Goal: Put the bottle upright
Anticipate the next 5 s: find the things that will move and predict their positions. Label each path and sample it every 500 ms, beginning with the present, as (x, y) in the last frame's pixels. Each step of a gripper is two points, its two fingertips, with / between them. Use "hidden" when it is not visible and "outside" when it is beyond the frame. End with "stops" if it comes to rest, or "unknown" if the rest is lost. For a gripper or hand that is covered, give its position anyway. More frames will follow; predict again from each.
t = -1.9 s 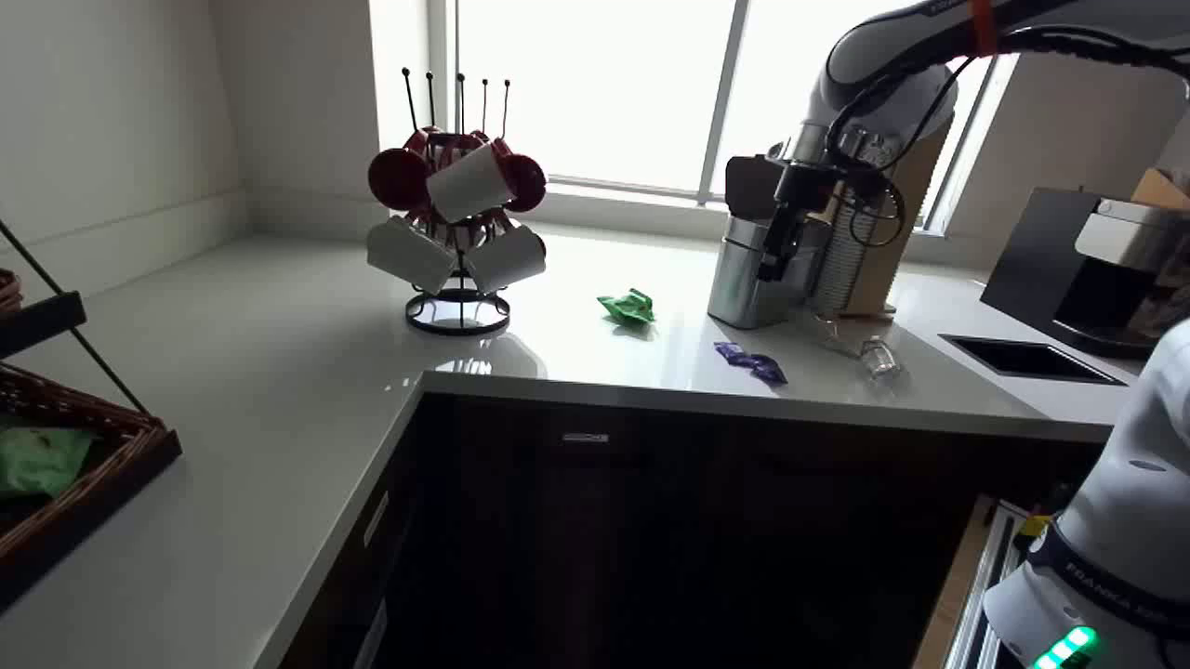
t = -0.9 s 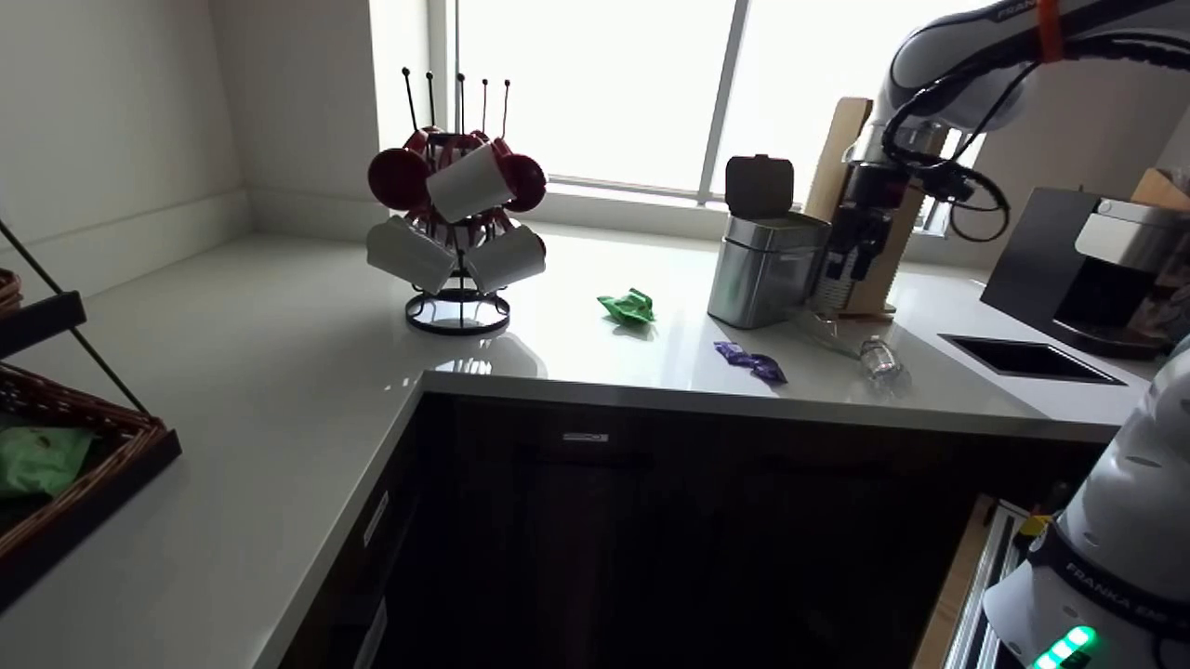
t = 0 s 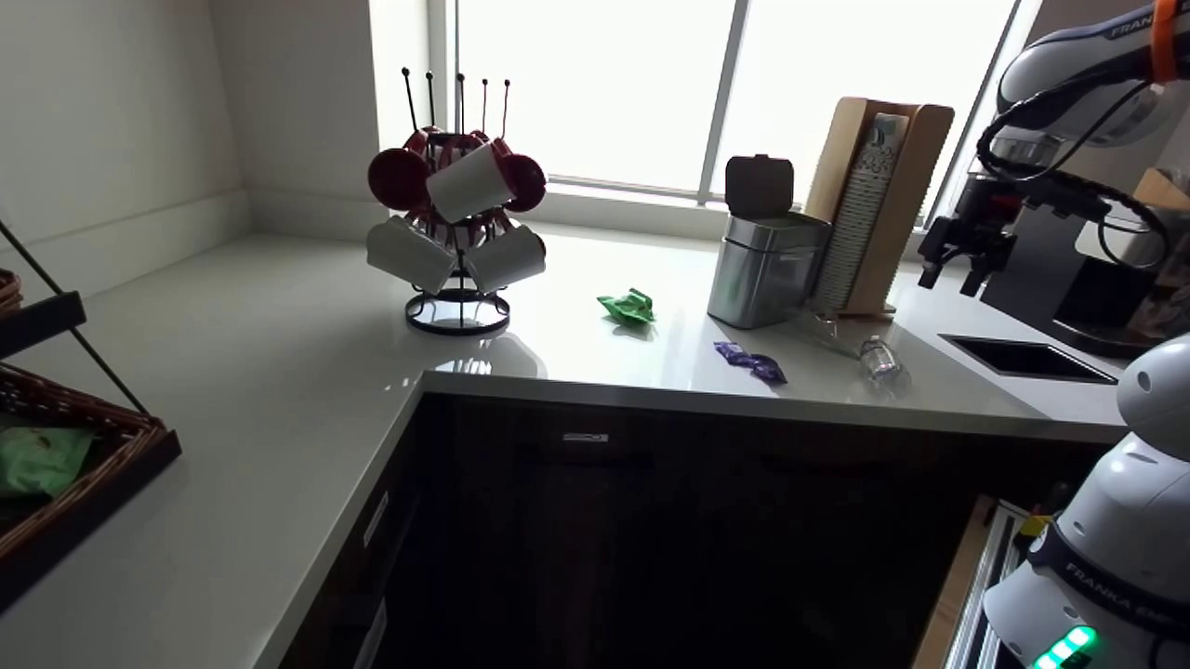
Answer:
clear plastic water bottle: (878, 355) (878, 355) (878, 355) (878, 355) (878, 355) (878, 355) (878, 355) (878, 355) (880, 354) (881, 351) (889, 334)
gripper: (965, 296)/(927, 290) (971, 314)/(924, 311) (967, 339)/(915, 332) (943, 340)/(892, 329) (918, 336)/(870, 325) (913, 343)/(865, 334) (913, 344)/(866, 336) (915, 343)/(865, 336) (898, 348)/(873, 344) (903, 348)/(863, 342) (890, 350)/(873, 347)

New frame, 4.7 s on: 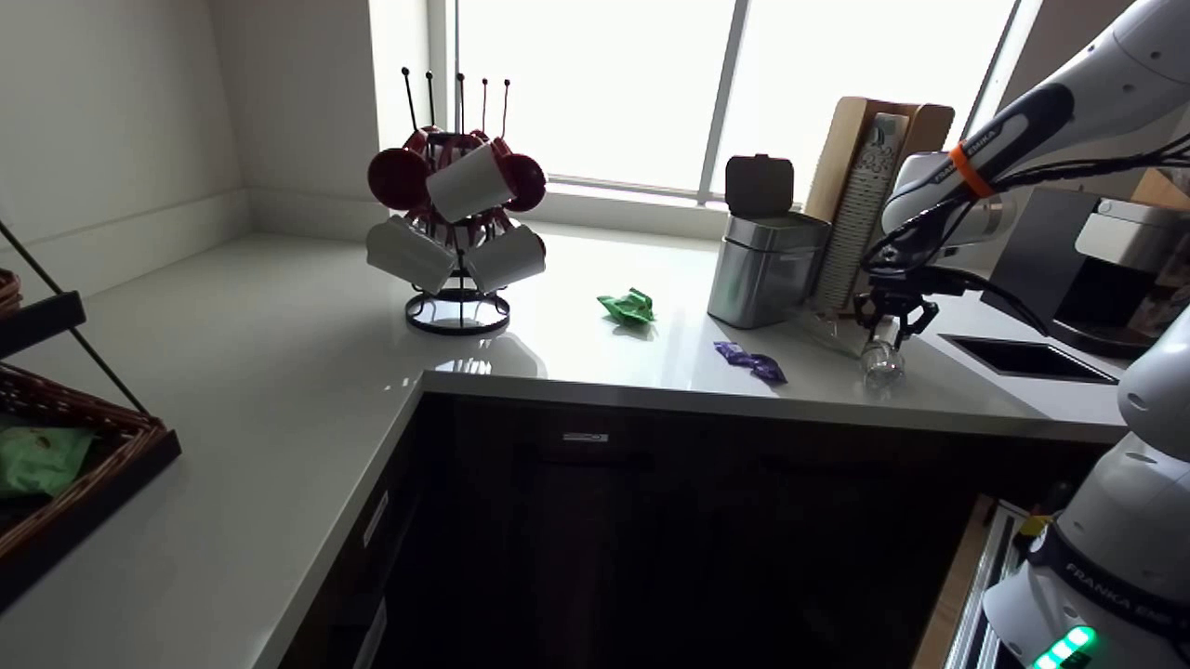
clear plastic water bottle: (881, 349) (897, 321) (912, 292) (908, 268) (874, 254) (870, 245) (865, 235) (859, 237) (852, 247) (848, 255) (858, 266)
gripper: (895, 349)/(869, 346) (892, 348)/(875, 346) (917, 283)/(900, 284) (910, 221)/(893, 223) (869, 201)/(854, 201) (863, 195)/(847, 195) (867, 187)/(851, 187) (871, 167)/(854, 168) (878, 190)/(860, 189) (872, 198)/(854, 196) (895, 202)/(877, 200)

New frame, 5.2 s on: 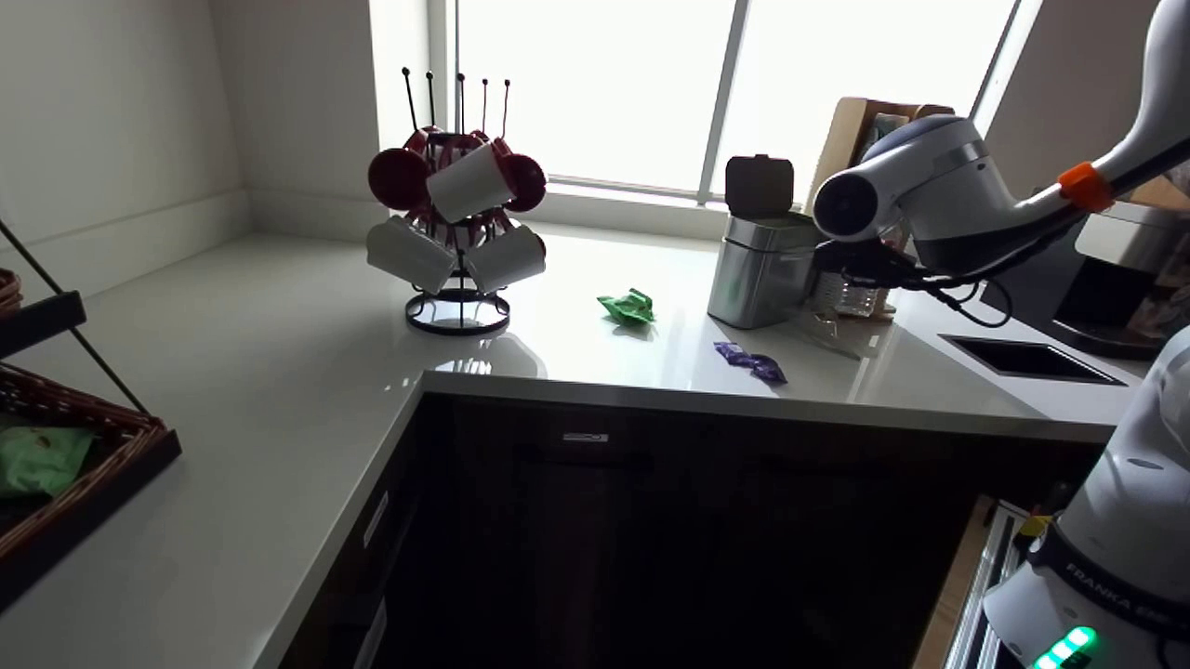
clear plastic water bottle: (865, 271) (862, 284) (859, 296) (857, 306) stops
gripper: (894, 208)/(875, 206) (869, 222)/(851, 220) (866, 236)/(848, 234) (857, 253)/(839, 252) (868, 250)/(851, 249) (874, 252)/(839, 248) (879, 252)/(829, 245) (892, 235)/(842, 226) (905, 221)/(857, 206) (917, 232)/(871, 212) (913, 247)/(872, 221)

